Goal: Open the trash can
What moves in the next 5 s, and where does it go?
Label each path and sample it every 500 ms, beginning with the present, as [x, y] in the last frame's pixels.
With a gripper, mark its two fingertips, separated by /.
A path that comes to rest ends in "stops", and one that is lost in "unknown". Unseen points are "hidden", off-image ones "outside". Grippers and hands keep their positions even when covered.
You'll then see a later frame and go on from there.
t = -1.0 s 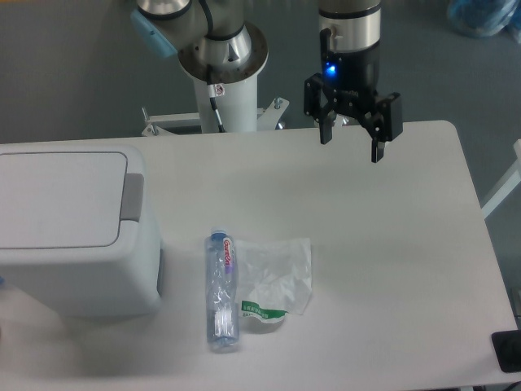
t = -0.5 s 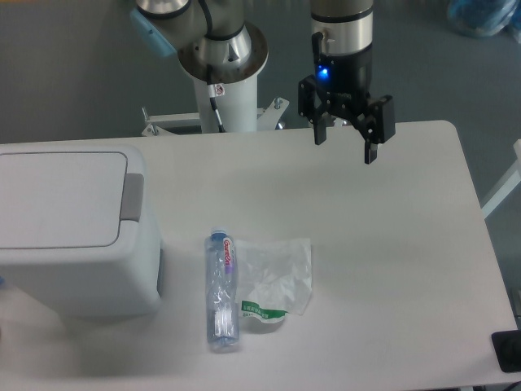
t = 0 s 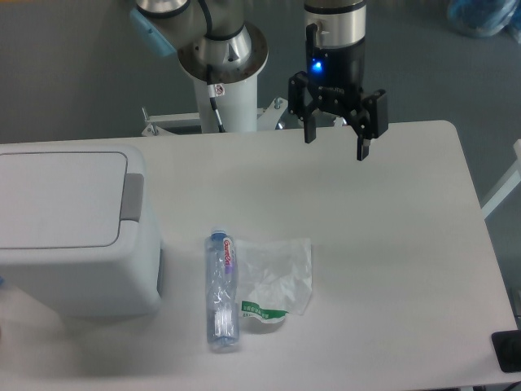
white trash can lid: [60, 200] [60, 200] [60, 200] [60, 200] [60, 200] [60, 200] [60, 200] [60, 200] [60, 200] [60, 200] [10, 153]
gripper: [363, 155]/[315, 139] [334, 167]/[279, 156] [278, 189]/[219, 180] [219, 204]/[159, 189] [199, 214]/[140, 197] stops

